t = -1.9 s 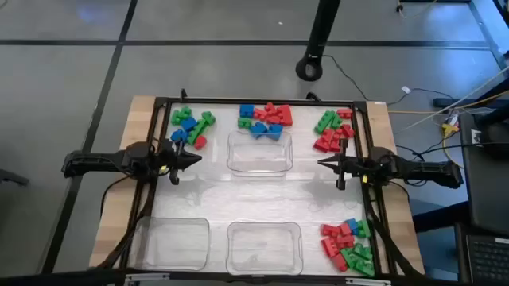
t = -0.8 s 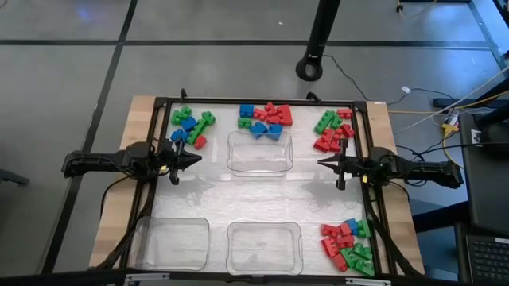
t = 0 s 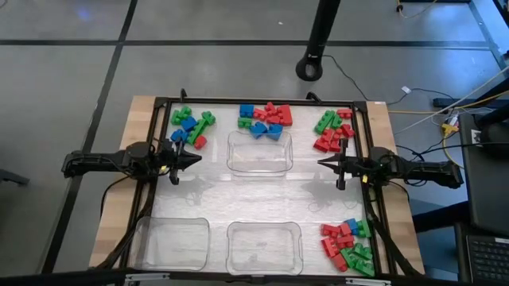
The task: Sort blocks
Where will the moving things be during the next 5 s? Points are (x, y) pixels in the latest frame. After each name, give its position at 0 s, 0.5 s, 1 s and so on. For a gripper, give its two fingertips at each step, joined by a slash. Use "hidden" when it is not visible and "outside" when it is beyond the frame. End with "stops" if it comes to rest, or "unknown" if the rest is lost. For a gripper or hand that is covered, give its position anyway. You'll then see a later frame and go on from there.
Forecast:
red block: (321, 145) (321, 145) (321, 145) (321, 145) (321, 145) (321, 145) (321, 145) (320, 145) (319, 145) (314, 143) (309, 141)
robot's left gripper: (202, 158)/(202, 158) (201, 158)/(201, 158) (198, 153)/(198, 153) (188, 135)/(188, 135) (172, 128)/(172, 128) (177, 131)/(177, 131) stops
robot's right gripper: (317, 163)/(317, 162) (317, 160)/(317, 159) (323, 143)/(324, 142) (318, 135)/(319, 134) (320, 135)/(320, 134) (324, 150)/(327, 137) (323, 152)/(325, 140) (320, 152)/(322, 141) (319, 151)/(321, 143) (316, 144)/(317, 141) (313, 140)/(313, 138)

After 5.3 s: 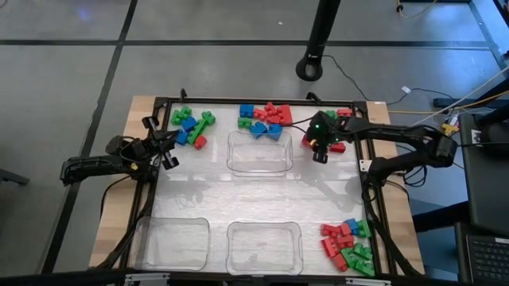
red block: (309, 141) (309, 139) (300, 132) (288, 131) (271, 148) (269, 156) (269, 162) stops
robot's right gripper: (312, 148)/(313, 141) (312, 147)/(313, 140) (314, 141)/(314, 140) (286, 136)/(286, 136) (274, 152)/(274, 151) (273, 159)/(273, 154) (289, 161)/(288, 149) (322, 156)/(325, 144) (333, 156)/(336, 146) (333, 152)/(337, 143) (335, 150)/(339, 141)

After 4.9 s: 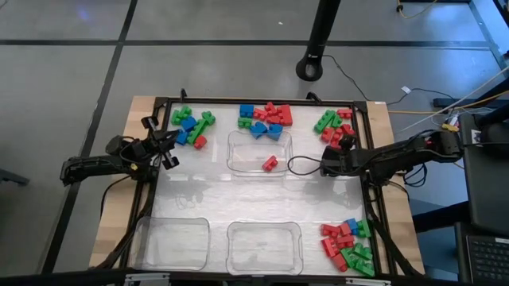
red block: (336, 145) (336, 143) hidden hidden hidden (273, 146) (261, 156) (241, 162) stops
robot's right gripper: (335, 150)/(339, 141) (336, 144)/(338, 138) (336, 141)/(337, 141) (332, 139)/(332, 139) (300, 130)/(300, 130) (271, 143)/(271, 143) (266, 151)/(267, 146) (276, 151)/(276, 140) (312, 145)/(315, 135) (325, 157)/(330, 149) (326, 151)/(332, 144)

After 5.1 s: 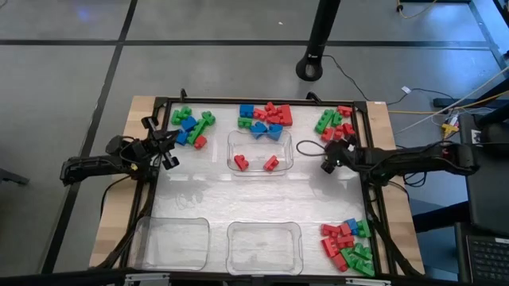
red block: (328, 135) (328, 135) (326, 134) (326, 133) (326, 131) (321, 127) (308, 122) (289, 130) (262, 144) (259, 147) (256, 150)
robot's right gripper: (325, 150)/(331, 143) (326, 146)/(331, 139) (323, 143)/(329, 136) (321, 142)/(327, 134) (321, 139)/(324, 136) (321, 136)/(322, 135) (302, 127)/(302, 127) (285, 138)/(285, 138) (261, 153)/(261, 153) (249, 164)/(249, 164) (257, 158)/(257, 157)

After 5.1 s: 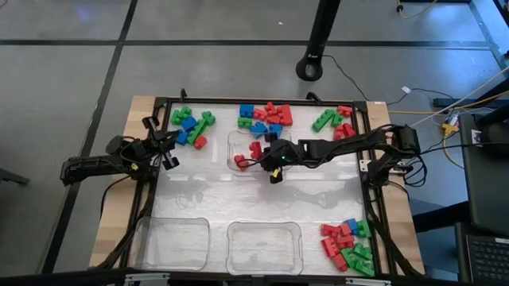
red block: (255, 150) (253, 162) stops
robot's right gripper: (257, 159)/(257, 156) (262, 162)/(261, 150) (295, 145)/(296, 132) (328, 138)/(334, 128) (336, 137)/(344, 129) (332, 132)/(342, 127) (333, 132)/(344, 128) (333, 135)/(343, 132) (332, 137)/(342, 134) (334, 135)/(340, 134) (331, 139)/(336, 136)

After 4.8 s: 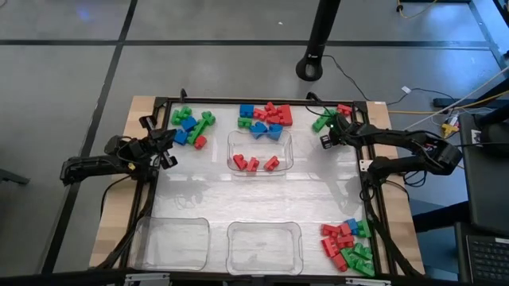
red block: hidden hidden (282, 134) (271, 141) (261, 147) (256, 149) stops
robot's right gripper: (334, 137)/(340, 134) (321, 133)/(326, 130) (290, 129)/(294, 123) (271, 146)/(273, 139) (271, 152)/(274, 138) (321, 129)/(329, 117) (340, 138)/(348, 130) (345, 135)/(351, 130) (344, 136)/(350, 131) (348, 135)/(353, 131) (350, 132)/(350, 131)

